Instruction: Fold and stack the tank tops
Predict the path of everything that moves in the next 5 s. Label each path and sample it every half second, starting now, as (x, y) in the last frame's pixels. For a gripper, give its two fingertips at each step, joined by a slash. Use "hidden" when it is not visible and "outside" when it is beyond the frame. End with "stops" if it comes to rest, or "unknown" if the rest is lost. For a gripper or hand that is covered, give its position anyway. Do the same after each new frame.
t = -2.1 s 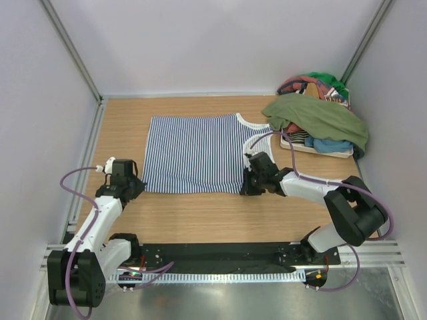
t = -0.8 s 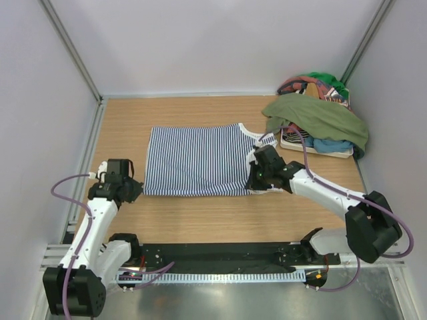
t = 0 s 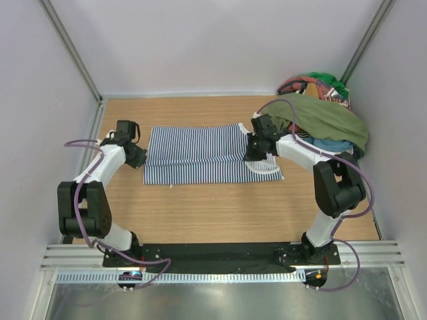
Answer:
blue-and-white striped tank top: (209, 155) (209, 154) (209, 153) (209, 153) (208, 153) (211, 156) (216, 162) (216, 162) (217, 162) (215, 165) (214, 167)
robot's left gripper: (143, 163)/(143, 162) (145, 156)/(145, 156) (136, 168)/(148, 153) (141, 186)/(149, 178) (144, 183)/(146, 181) (149, 191)/(149, 191) (142, 195)/(148, 187) (145, 182)/(153, 174) (150, 179)/(151, 178) (149, 189)/(149, 189) (136, 194)/(148, 179)
robot's right gripper: (246, 160)/(247, 160) (246, 156)/(248, 156) (247, 160)/(258, 162) (241, 173)/(251, 174) (241, 172)/(247, 172) (251, 180)/(251, 180) (254, 181)/(261, 181) (250, 150)/(257, 151) (246, 140)/(253, 142) (244, 143)/(252, 144) (243, 146)/(253, 147)

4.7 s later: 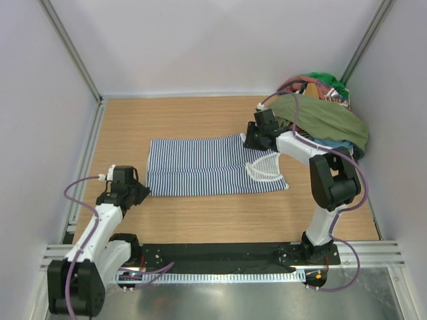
blue-and-white striped tank top: (214, 167) (214, 167) (214, 167) (214, 167) (214, 166) (215, 166) (214, 166) (214, 168) (215, 172) (214, 175) (212, 177)
robot's left gripper: (147, 193)/(149, 190) (136, 180)/(149, 167) (143, 149)/(155, 138) (146, 144)/(157, 137) (151, 142)/(156, 139) (154, 141)/(154, 141) (152, 137)/(152, 137) (151, 142)/(151, 142) (149, 153)/(149, 153) (148, 163)/(149, 163) (146, 181)/(148, 180)
robot's right gripper: (244, 146)/(253, 147) (241, 138)/(251, 140) (236, 136)/(246, 137) (238, 137)/(244, 138) (238, 136)/(246, 137) (241, 134)/(241, 134) (242, 140)/(243, 140) (243, 141)/(244, 141) (247, 156)/(247, 156) (246, 164)/(247, 164) (247, 175)/(257, 176)

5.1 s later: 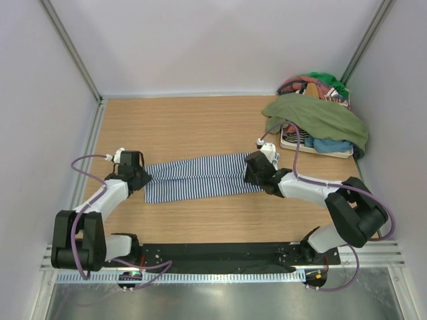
blue-and-white striped tank top: (211, 177) (211, 177) (211, 177) (211, 177) (211, 177) (211, 177) (208, 174) (204, 165) (209, 165) (212, 163) (212, 161)
robot's left gripper: (144, 181)/(148, 178) (142, 181)/(150, 173) (148, 179)/(148, 179) (151, 184)/(151, 184) (141, 189)/(154, 178) (141, 181)/(154, 170) (150, 177)/(150, 176) (166, 189)/(166, 189) (185, 205)/(186, 205) (188, 217)/(202, 211) (179, 214)/(194, 207)
robot's right gripper: (248, 175)/(258, 176) (239, 165)/(249, 166) (244, 173)/(244, 173) (248, 175)/(250, 175) (246, 173)/(258, 176) (248, 184)/(259, 189) (248, 180)/(249, 180) (238, 149)/(238, 149) (231, 135)/(232, 135) (226, 129)/(228, 129) (219, 124)/(231, 125)

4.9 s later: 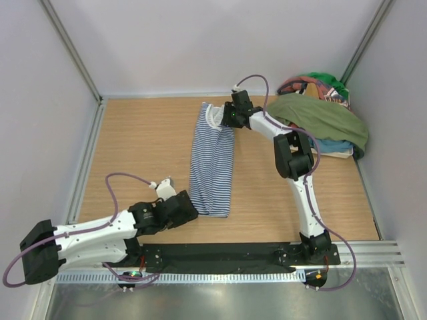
robot's left gripper: (182, 217)/(197, 211) (178, 207)/(189, 202) (189, 210)/(191, 209) (196, 219)/(196, 218) (190, 221)/(196, 218) (185, 218)/(192, 215) (186, 216)/(193, 214) (186, 217)/(194, 215) (190, 216)/(194, 215) (190, 217)/(194, 215) (189, 220)/(196, 218)
robot's right gripper: (222, 124)/(229, 126) (224, 128)/(235, 130) (229, 145)/(240, 147) (229, 147)/(234, 148) (228, 146)/(236, 147) (216, 170)/(225, 169) (218, 205)/(225, 204) (214, 205)/(222, 203) (221, 212)/(221, 212) (223, 211)/(229, 210) (233, 217)/(241, 216)

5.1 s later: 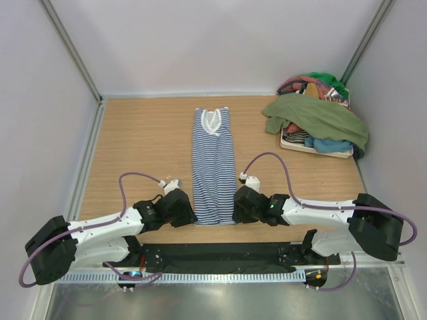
blue-and-white striped tank top: (214, 167) (214, 169) (214, 166) (213, 158) (213, 151) (214, 147) (214, 143) (214, 140) stops
robot's left gripper: (190, 220)/(197, 218) (197, 224)/(197, 224) (198, 217)/(198, 217) (193, 196)/(194, 196) (194, 175)/(194, 175) (196, 159)/(196, 159) (193, 148)/(194, 148) (193, 146)/(193, 146) (188, 146)/(197, 143) (185, 156)/(199, 152) (197, 169)/(204, 167)
robot's right gripper: (233, 217)/(241, 217) (238, 222)/(238, 222) (239, 214)/(239, 214) (237, 191)/(237, 191) (238, 169)/(238, 169) (235, 153)/(235, 153) (232, 143)/(232, 143) (230, 138)/(230, 138) (223, 135)/(235, 137) (229, 149)/(243, 151) (230, 160)/(239, 161)

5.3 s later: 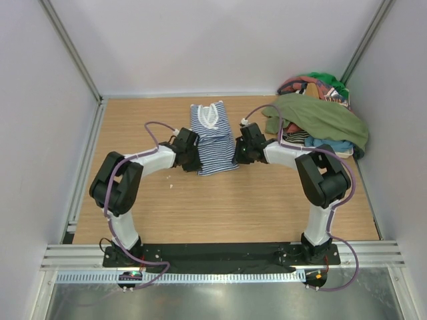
blue-and-white striped tank top: (213, 139) (219, 155) (218, 174) (217, 178) stops
robot's left gripper: (201, 169)/(201, 169) (199, 182)/(199, 182) (196, 211)/(196, 211) (196, 211)/(196, 211) (196, 211)/(196, 211) (197, 211)/(197, 211) (194, 212)/(200, 211) (187, 214)/(196, 213) (184, 216)/(195, 214) (188, 219)/(192, 218) (192, 218)/(192, 218)
robot's right gripper: (234, 161)/(235, 161) (238, 180)/(239, 181) (235, 207)/(242, 207) (216, 197)/(219, 196) (199, 189)/(201, 189) (202, 168)/(206, 168) (209, 162)/(222, 163) (236, 190)/(251, 190) (230, 208)/(242, 207) (233, 221)/(236, 221) (238, 220)/(238, 220)

